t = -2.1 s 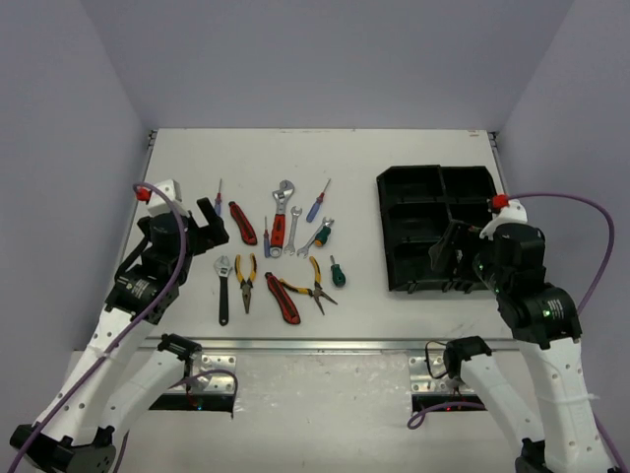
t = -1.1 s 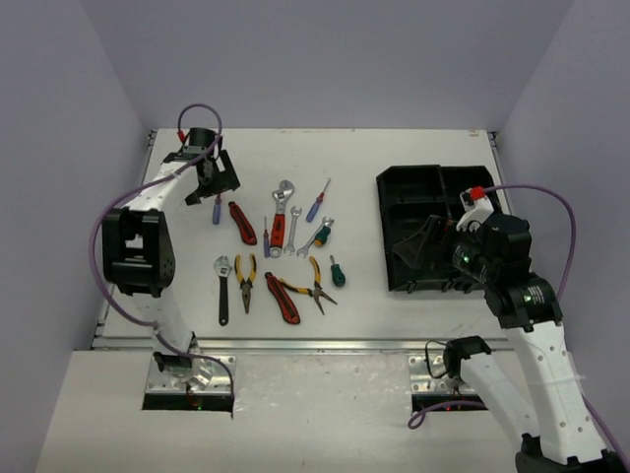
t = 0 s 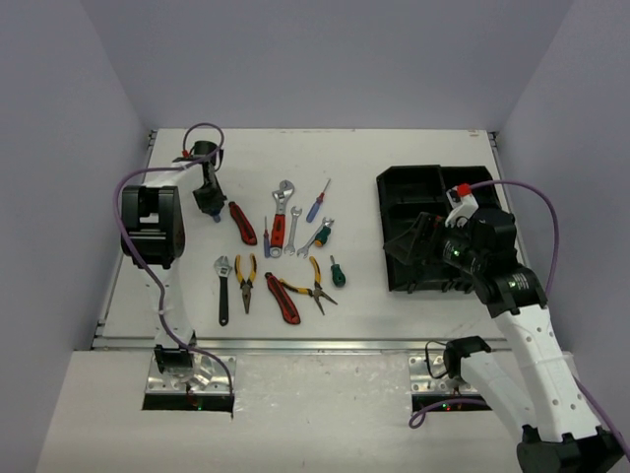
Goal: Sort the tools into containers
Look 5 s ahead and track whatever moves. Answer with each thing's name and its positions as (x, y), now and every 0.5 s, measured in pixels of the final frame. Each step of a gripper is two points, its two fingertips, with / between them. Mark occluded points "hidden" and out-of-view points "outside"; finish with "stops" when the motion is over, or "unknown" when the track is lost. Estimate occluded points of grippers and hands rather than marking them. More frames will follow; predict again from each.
blue and red screwdriver: (215, 202) (237, 206) (298, 209) (339, 205) (367, 188) (413, 178) (414, 189) (408, 194) stops
blue and red screwdriver: (318, 202) (318, 202) (318, 202) (318, 202) (318, 202) (318, 202) (318, 202) (318, 202) (319, 201) (326, 193) (350, 183)
robot's left gripper: (215, 213)/(216, 213) (274, 189)/(277, 189) (326, 231)/(327, 232) (332, 228)/(333, 229) (295, 200)/(322, 202) (248, 209)/(283, 208) (261, 217)/(295, 218) (305, 186)/(326, 191) (313, 200)/(321, 204) (324, 200)/(326, 201) (354, 189)/(356, 191)
robot's right gripper: (386, 245)/(410, 247) (365, 227)/(380, 232) (337, 193)/(345, 195) (326, 202)/(329, 203) (357, 181)/(358, 181) (424, 167)/(425, 168) (415, 162)/(436, 182) (400, 152)/(429, 164) (394, 192)/(421, 200) (375, 183)/(396, 194) (358, 172)/(371, 182)

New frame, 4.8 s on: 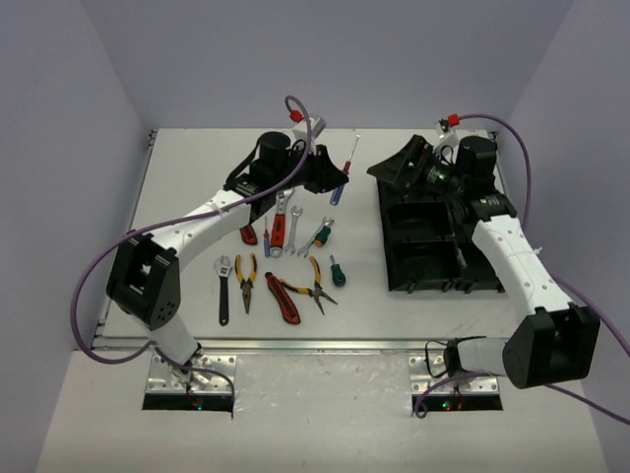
blue and red screwdriver: (345, 173) (355, 193) (378, 195) (404, 192) (411, 191) stops
robot's left gripper: (345, 176)/(346, 178) (359, 199)/(361, 202) (295, 184)/(327, 186) (258, 210)/(292, 210) (260, 231)/(291, 232) (261, 236)/(271, 236) stops
robot's right gripper: (369, 171)/(385, 181) (350, 175)/(350, 175) (401, 145)/(401, 145) (421, 161)/(424, 164) (418, 131)/(440, 147) (397, 171)/(417, 181) (393, 172)/(412, 182) (390, 173)/(409, 182) (386, 175)/(404, 182) (383, 176)/(400, 184) (375, 180)/(392, 186)

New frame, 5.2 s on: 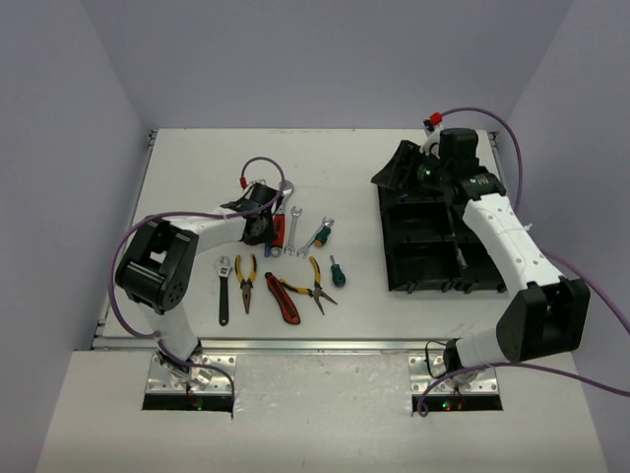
small blue and red screwdriver: (267, 238) (267, 238) (265, 239) (261, 240) (263, 236) (318, 225) (319, 224) (337, 210) (390, 173) (410, 178) (408, 193)
robot's left gripper: (264, 239)/(269, 238) (262, 239)/(268, 238) (258, 243)/(264, 242) (259, 241)/(265, 240) (265, 237)/(266, 237) (304, 215)/(305, 215) (323, 221)/(324, 222) (302, 210)/(327, 215) (241, 202)/(277, 202) (223, 231)/(260, 235) (213, 232)/(250, 232)
robot's right gripper: (374, 179)/(391, 186) (368, 178)/(386, 184) (365, 179)/(382, 184) (365, 180)/(382, 185) (355, 179)/(371, 183) (318, 191)/(330, 194) (311, 193)/(314, 194) (319, 195)/(319, 195) (416, 140)/(416, 140) (424, 164)/(424, 164) (416, 135)/(443, 153)

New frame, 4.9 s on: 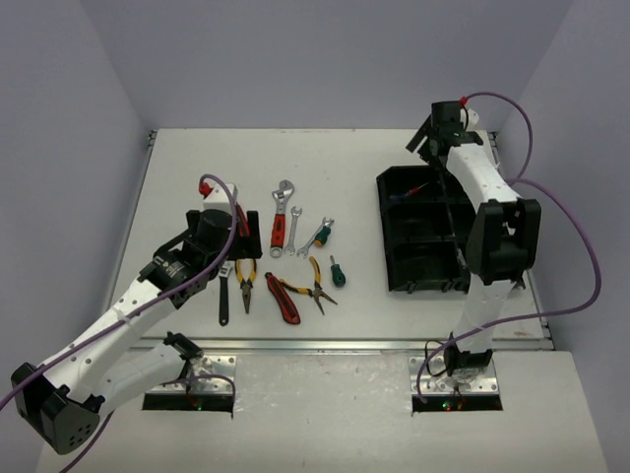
stubby green screwdriver with orange cap: (323, 235) (323, 235) (323, 235) (323, 235) (329, 230) (370, 193) (448, 177) (459, 184) hidden (460, 193) (460, 193)
robot's left gripper: (219, 233)/(257, 236) (197, 235)/(233, 227) (198, 233)/(235, 225) (209, 233)/(245, 229) (214, 233)/(249, 230) (214, 233)/(249, 230) (212, 232)/(247, 228) (212, 231)/(247, 228) (194, 230)/(231, 223) stops
robot's right gripper: (417, 149)/(438, 165) (378, 142)/(413, 150) (321, 213)/(351, 219) (314, 230)/(333, 235) (321, 235)/(329, 238) (378, 178)/(386, 182) (469, 162)/(476, 168) (453, 168)/(474, 184) (340, 196)/(374, 196) (320, 262)/(339, 257) (334, 273)/(339, 271)

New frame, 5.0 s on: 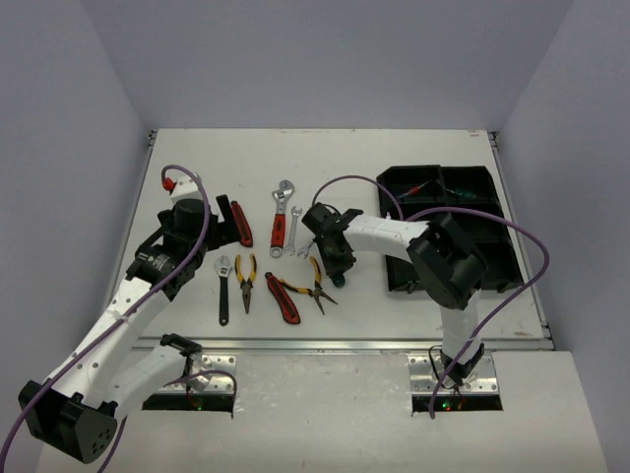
stubby green screwdriver: (337, 272) (446, 188) (472, 188) (470, 194) (470, 194) (470, 194) (470, 194) (470, 194) (470, 194) hidden hidden
yellow-handled pliers: (311, 287) (311, 287) (311, 287) (311, 287) (311, 287) (311, 287) (311, 287) (310, 289) (326, 252) (373, 217) (412, 199)
robot's right gripper: (334, 273)/(339, 271) (455, 158)/(461, 161) (460, 172)/(478, 185) (448, 153)/(476, 173) (361, 211)/(395, 210) (331, 252)/(355, 246) (306, 263)/(318, 258) (315, 264)/(316, 264) (334, 230)/(336, 230) (421, 179)/(422, 179) (438, 198)/(439, 199)

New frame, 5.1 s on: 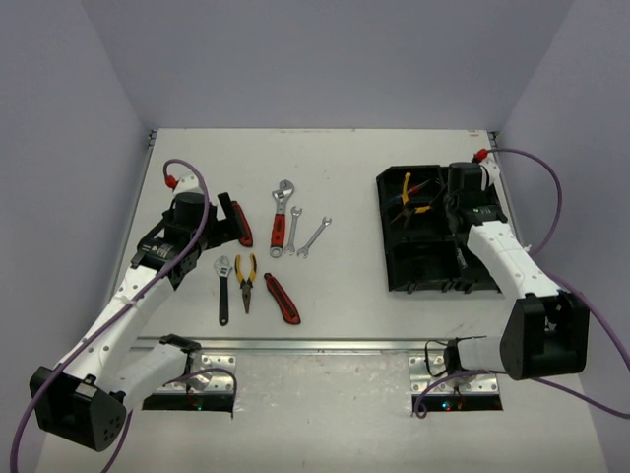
yellow-handled pliers: (411, 203) (417, 210) (425, 229) stops
yellow and black long-nose pliers: (246, 282) (246, 282) (246, 282) (246, 282) (247, 281) (249, 279) (259, 274) (279, 257) (289, 256) (380, 223) (420, 216)
robot's left gripper: (202, 232)/(237, 224) (203, 232)/(238, 224) (204, 232)/(239, 225) (233, 264)/(264, 255) (234, 275)/(249, 269) (242, 270)/(242, 270) (242, 260)/(244, 260) (278, 243)/(279, 243) (283, 247)/(285, 247) (232, 215)/(266, 208) (207, 237)/(245, 234)
robot's right gripper: (438, 200)/(439, 201) (443, 212)/(444, 212) (434, 182)/(460, 204) (411, 182)/(439, 194) (395, 207)/(421, 216) (392, 208)/(417, 216) (351, 221)/(369, 221) (289, 256)/(305, 253) (286, 242)/(287, 242) (377, 208)/(379, 209) (442, 204)/(444, 206)

